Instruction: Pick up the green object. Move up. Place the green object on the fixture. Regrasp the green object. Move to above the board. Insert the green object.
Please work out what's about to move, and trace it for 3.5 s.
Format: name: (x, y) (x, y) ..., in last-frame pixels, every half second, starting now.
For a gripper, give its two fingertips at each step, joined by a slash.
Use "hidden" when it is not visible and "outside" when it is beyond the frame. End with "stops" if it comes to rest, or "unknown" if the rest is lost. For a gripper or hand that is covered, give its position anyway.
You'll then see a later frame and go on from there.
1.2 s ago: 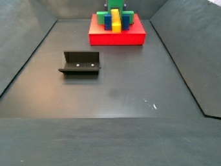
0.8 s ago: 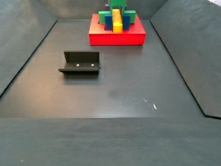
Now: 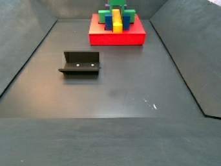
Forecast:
green stepped block: (117, 10) (116, 11) (115, 10) (115, 11) (116, 11) (116, 12) (116, 16) (116, 20)
gripper: (111, 2)/(120, 2) (111, 4)/(120, 3) (110, 3)/(118, 3) (110, 4)/(118, 4) (110, 4)/(119, 4) (111, 5)/(120, 5) (111, 9)/(119, 9) (111, 15)/(119, 15)

